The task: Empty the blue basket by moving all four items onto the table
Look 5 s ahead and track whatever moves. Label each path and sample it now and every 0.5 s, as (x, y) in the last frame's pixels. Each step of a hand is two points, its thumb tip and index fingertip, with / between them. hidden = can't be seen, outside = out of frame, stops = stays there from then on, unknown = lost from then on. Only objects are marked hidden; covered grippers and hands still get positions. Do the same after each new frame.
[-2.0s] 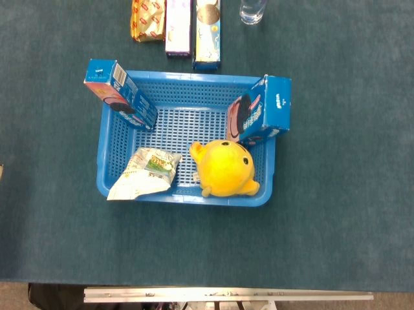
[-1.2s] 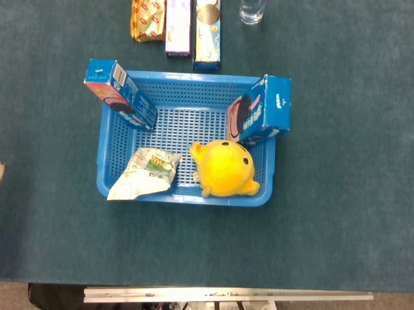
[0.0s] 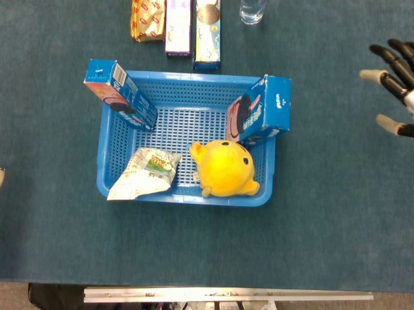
wide blue and pink Oreo box: (259, 110) (259, 110) (259, 110) (259, 110) (258, 111) (256, 113) (253, 104) (281, 94) (343, 97) (394, 135) (405, 162)
slim blue Oreo box: (120, 96) (120, 96) (120, 96) (120, 96) (121, 96) (126, 97) (134, 107) stops
right robot hand: (378, 119)/(361, 74) (342, 110)/(312, 65) (309, 111)/(270, 72) (285, 111)/(247, 77) (285, 112)/(254, 86) (292, 110)/(271, 91) (294, 107)/(272, 82) (329, 105)/(306, 76) (378, 107)/(358, 75) outside outside

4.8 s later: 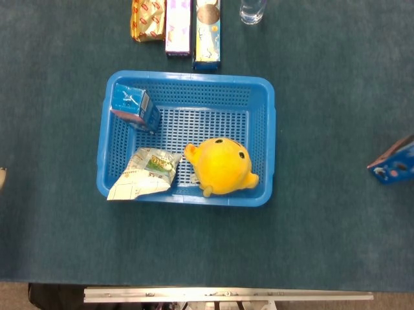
wide blue and pink Oreo box: (404, 156) (406, 172) (412, 196) stops
yellow plush toy: (221, 166) (221, 166) (221, 166) (221, 166) (221, 166) (221, 166) (217, 163) (230, 149) (251, 117) (321, 104) (344, 118)
left robot hand: (4, 169)/(0, 130) (2, 170)/(0, 130) (5, 168)/(0, 130) outside outside outside outside outside outside (19, 168)/(14, 129) (28, 171)/(24, 129)
right robot hand: outside (379, 146)/(349, 85) (302, 154)/(259, 109) (274, 167)/(229, 120) (257, 180)/(210, 134) (242, 180)/(192, 138) (234, 176)/(195, 138) (247, 163)/(223, 133) (272, 144)/(252, 114) (336, 140)/(318, 109) (381, 148)/(354, 94)

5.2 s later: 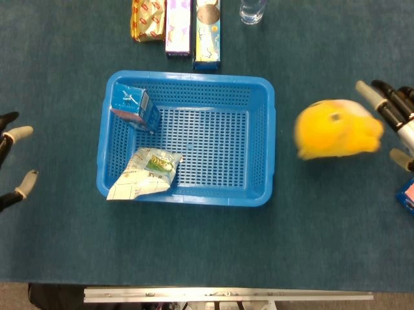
yellow plush toy: (337, 129) (317, 138) stops
white peanut snack bag: (146, 174) (146, 174) (146, 174) (146, 174) (146, 174) (146, 173) (147, 170) (148, 166) (145, 163) (132, 166) (102, 153)
left robot hand: (34, 172)/(31, 130) (74, 191)/(78, 145) (108, 211)/(120, 160) (128, 211)/(143, 157) (135, 202)/(149, 150) (132, 197)/(143, 153) (130, 192)/(135, 161) (129, 185)/(132, 169) (127, 177)/(130, 164) (116, 175)/(117, 161) (82, 162)/(82, 149)
right robot hand: (391, 152)/(358, 85) (402, 130)/(386, 56) (412, 127)/(404, 48) (413, 126)/(411, 46) outside outside outside outside outside outside outside

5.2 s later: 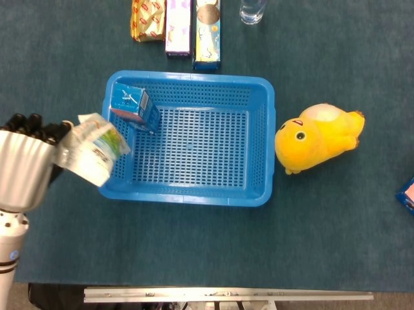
white peanut snack bag: (90, 149) (39, 131) (25, 129) (45, 110) (50, 103) stops
left robot hand: (69, 158)/(69, 143) (16, 142)/(16, 127) (1, 145)/(0, 117) (16, 142)/(14, 121) (66, 139)/(70, 96) (115, 139)/(130, 85) (133, 125)/(150, 76) (135, 117)/(152, 74) (137, 116)/(156, 72) (130, 112)/(148, 67) (120, 109)/(137, 67)

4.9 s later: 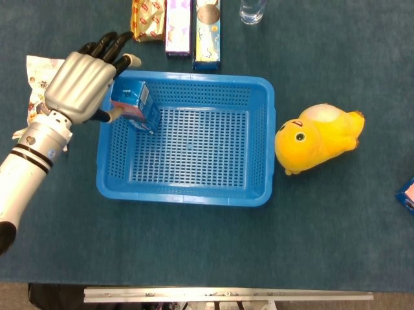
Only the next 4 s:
slim blue Oreo box: (136, 107) (135, 107) (134, 105) (134, 113) (109, 104) (47, 80) (21, 103) (16, 120) (31, 150)
left robot hand: (122, 109)/(139, 64) (116, 110)/(127, 77) (114, 110)/(123, 81) (117, 123)/(127, 94) (88, 119)/(98, 86) (25, 102)/(27, 67) (0, 119)/(0, 88) outside outside

